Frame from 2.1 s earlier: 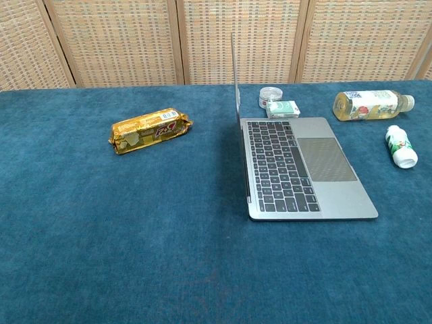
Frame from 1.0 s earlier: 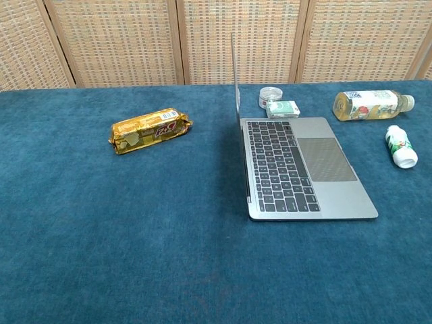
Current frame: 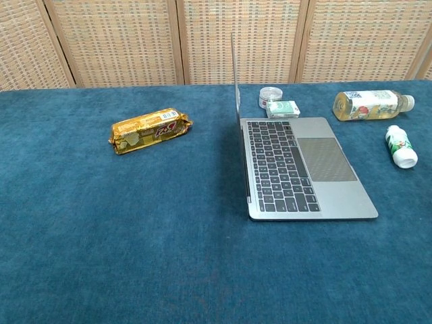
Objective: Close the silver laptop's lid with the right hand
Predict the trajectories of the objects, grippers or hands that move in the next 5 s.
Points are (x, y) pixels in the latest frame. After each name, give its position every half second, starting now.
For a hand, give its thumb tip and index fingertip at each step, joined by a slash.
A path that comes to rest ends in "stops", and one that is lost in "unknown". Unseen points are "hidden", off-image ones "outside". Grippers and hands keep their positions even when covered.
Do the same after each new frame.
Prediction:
silver five-fingered robot hand: outside outside (417, 21)/(357, 27) (365, 8)/(305, 30) (318, 13)/(266, 40) (281, 33)/(234, 59) (259, 53)/(221, 80) (262, 61)/(232, 90) (269, 56)/(242, 87) (277, 59)/(254, 91) (287, 56)/(265, 88)

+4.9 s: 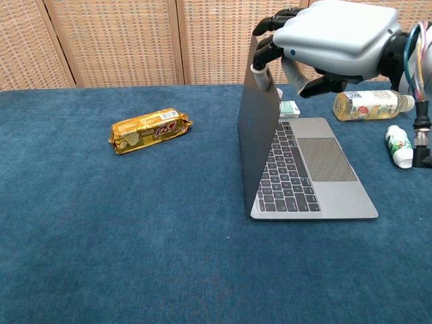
silver laptop: (292, 156) (292, 155) (293, 154) (293, 153) (294, 151) (295, 151) (296, 150) (297, 150) (299, 150) (301, 151) (304, 155)
silver five-fingered robot hand: (286, 57)/(264, 89) (291, 55)/(271, 87) (296, 52)/(278, 84) (305, 49)/(289, 80) (313, 47)/(298, 77) (316, 56)/(301, 84) (320, 62)/(307, 88) (323, 70)/(312, 93) (327, 77)/(319, 99) (331, 86)/(326, 105) (337, 102)/(331, 120)

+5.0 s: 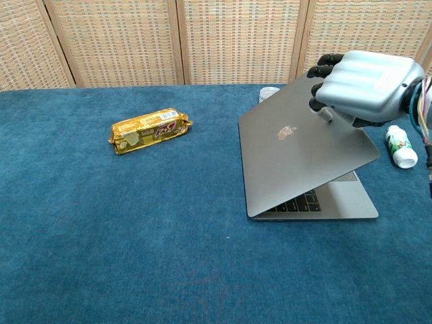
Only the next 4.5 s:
silver laptop: (304, 155) (305, 157) (306, 158) (306, 161) (305, 163) (304, 166) stops
silver five-fingered robot hand: (337, 102)/(331, 120) (341, 113)/(334, 130) (344, 120)/(338, 136) (349, 131)/(342, 146) (352, 142)/(344, 157) (353, 152)/(345, 166) (355, 161)/(347, 175) (358, 162)/(350, 174) (380, 90)/(354, 79) (431, 46)/(398, 27)

